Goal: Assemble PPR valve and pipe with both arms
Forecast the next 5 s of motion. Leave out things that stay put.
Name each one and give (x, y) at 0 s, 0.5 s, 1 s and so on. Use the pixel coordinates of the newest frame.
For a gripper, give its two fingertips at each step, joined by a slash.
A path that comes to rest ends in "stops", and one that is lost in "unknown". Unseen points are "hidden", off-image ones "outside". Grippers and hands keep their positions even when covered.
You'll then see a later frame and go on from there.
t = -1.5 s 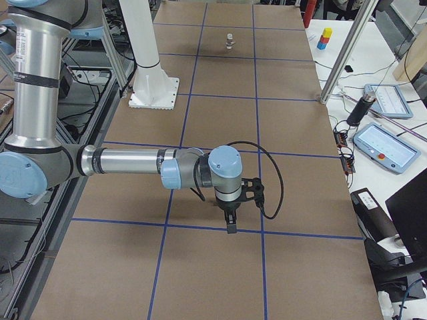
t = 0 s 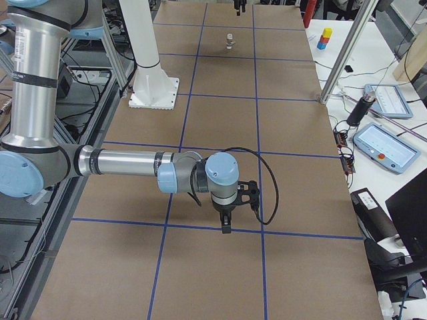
white PPR valve: (230, 41) (230, 41) (230, 41) (230, 41) (230, 41) (230, 41) (231, 42) (233, 47) (232, 62) (231, 77) (234, 83)
robot's left gripper: (241, 16)/(236, 20) (235, 30)/(231, 35) (232, 36)/(227, 42) (230, 38)/(225, 44) (229, 40)/(225, 45) (229, 41)/(225, 46) (229, 43)/(227, 46) (233, 45)/(231, 48) (232, 57)/(232, 60) (228, 77)/(229, 81) (231, 91)/(232, 95)

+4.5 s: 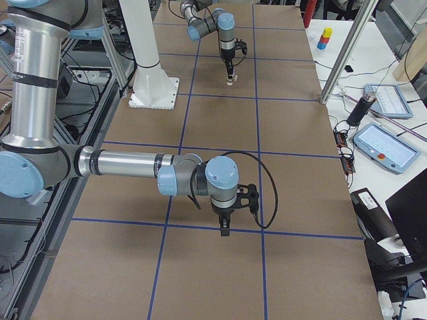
white PPR valve: (231, 77) (234, 83) (237, 89) stops
robot's left gripper: (228, 77)/(229, 81) (231, 91)/(232, 95) (234, 89)/(236, 94) (236, 88)/(237, 93) (236, 89)/(237, 93) (235, 89)/(236, 94) (236, 84)/(237, 93) (240, 69)/(240, 77) (244, 42)/(241, 50) (245, 14)/(240, 21) outside
robot's right gripper: (224, 206)/(226, 230) (224, 207)/(226, 230) (225, 206)/(226, 230) (225, 206)/(226, 230) (225, 206)/(226, 230) (225, 206)/(226, 230) (227, 212)/(229, 236) (230, 216)/(235, 240) (233, 202)/(237, 226) (230, 178)/(233, 200) (228, 162)/(228, 182)

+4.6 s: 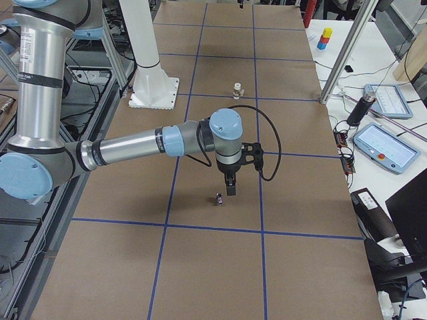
short metal pipe fitting: (219, 199) (219, 199) (219, 199) (219, 199) (219, 199) (219, 199) (219, 199) (219, 196) (220, 194) (230, 174) (239, 149)
robot's left gripper: (246, 6)/(240, 13) outside outside outside outside outside outside outside outside outside outside
robot's right gripper: (230, 171)/(232, 193) (226, 163)/(226, 182) (220, 174)/(221, 193) (219, 183)/(219, 201) (218, 186)/(218, 202) (221, 189)/(221, 202) (222, 189)/(222, 201) (221, 191)/(221, 200) (222, 189)/(222, 194) (228, 175)/(229, 180) (243, 143)/(244, 147)

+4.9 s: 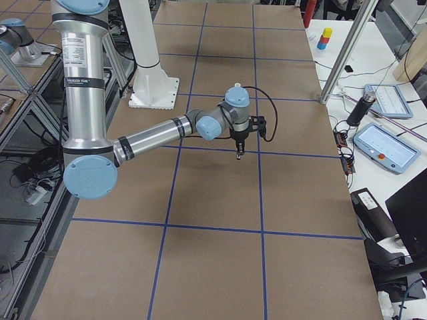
short metal pipe fitting: (239, 155) (241, 118) (242, 90) (240, 82) (237, 80) stops
robot's right gripper: (241, 149)/(241, 154) (248, 109)/(247, 113) (246, 83)/(244, 87) (243, 76)/(241, 79) (240, 78)/(237, 80) stops

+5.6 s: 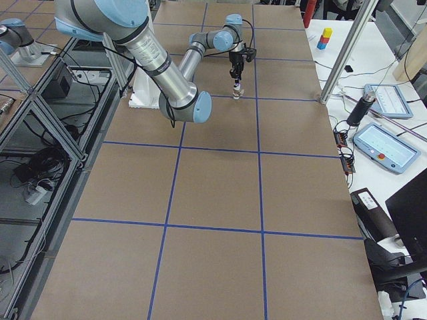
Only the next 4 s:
robot's right gripper: (239, 81)/(237, 84) (241, 76)/(236, 83) (254, 69)/(248, 78) (279, 71)/(275, 82) (290, 108)/(292, 123) (267, 163)/(273, 182) (237, 199)/(240, 222) (229, 202)/(230, 226) (230, 198)/(230, 221)

